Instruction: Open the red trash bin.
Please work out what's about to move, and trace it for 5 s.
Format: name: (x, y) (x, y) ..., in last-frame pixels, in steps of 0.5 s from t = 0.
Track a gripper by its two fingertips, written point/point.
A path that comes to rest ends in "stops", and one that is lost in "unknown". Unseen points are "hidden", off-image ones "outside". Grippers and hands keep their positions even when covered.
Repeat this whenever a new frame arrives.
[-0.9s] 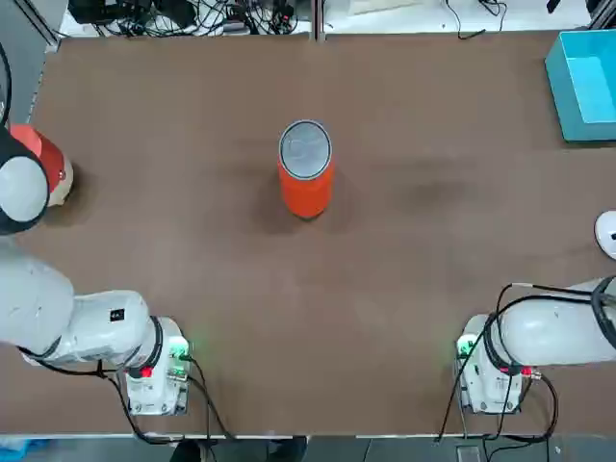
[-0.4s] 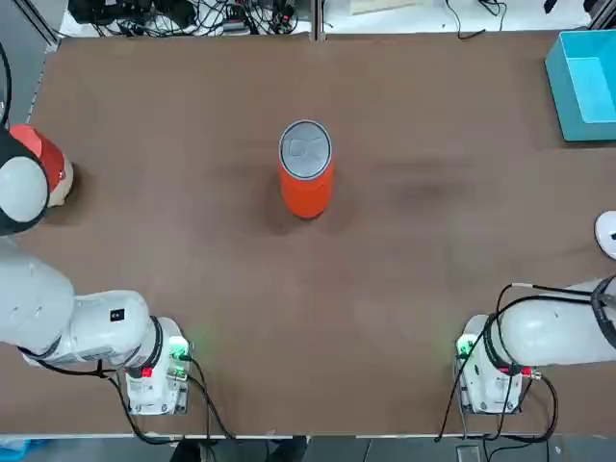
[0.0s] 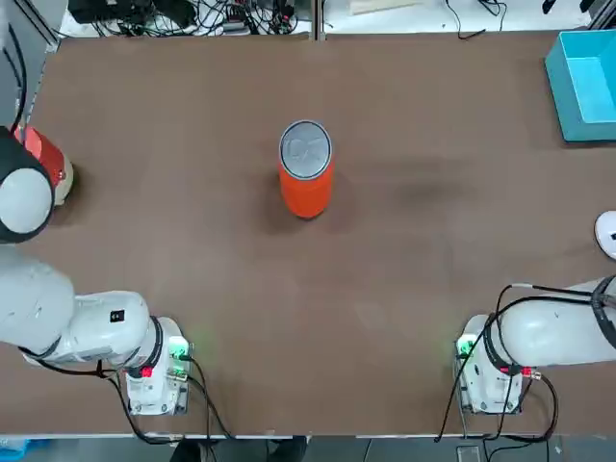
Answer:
grey lid of red trash bin: (305, 149) (305, 149) (305, 149) (305, 149) (305, 149) (305, 149) (305, 149) (305, 149) (305, 150) (303, 148) (295, 140)
left gripper: outside (179, 51)/(182, 50) (238, 98)/(241, 97) (262, 117)/(265, 117) (270, 128)/(274, 128) (275, 137)/(278, 137) stops
right gripper: (546, 13)/(583, 13) (533, 15)/(564, 15) (472, 32)/(481, 33) (414, 62)/(417, 63) (369, 92)/(372, 93) (338, 118)/(341, 118) (327, 133)/(330, 133) (319, 145)/(322, 146) (316, 150)/(319, 151) (319, 143)/(322, 144) (343, 99)/(346, 100)

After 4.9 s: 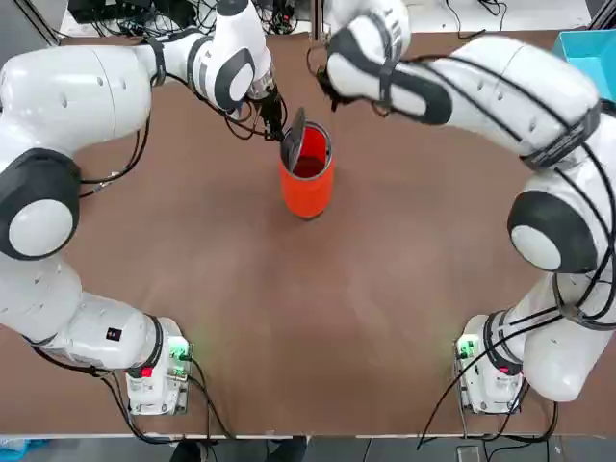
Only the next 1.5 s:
left gripper: (278, 141)/(282, 141) (277, 137)/(280, 137) (230, 75)/(234, 74) (162, 27)/(165, 26)
right gripper: (332, 111)/(335, 112) (386, 55)/(389, 55) outside outside

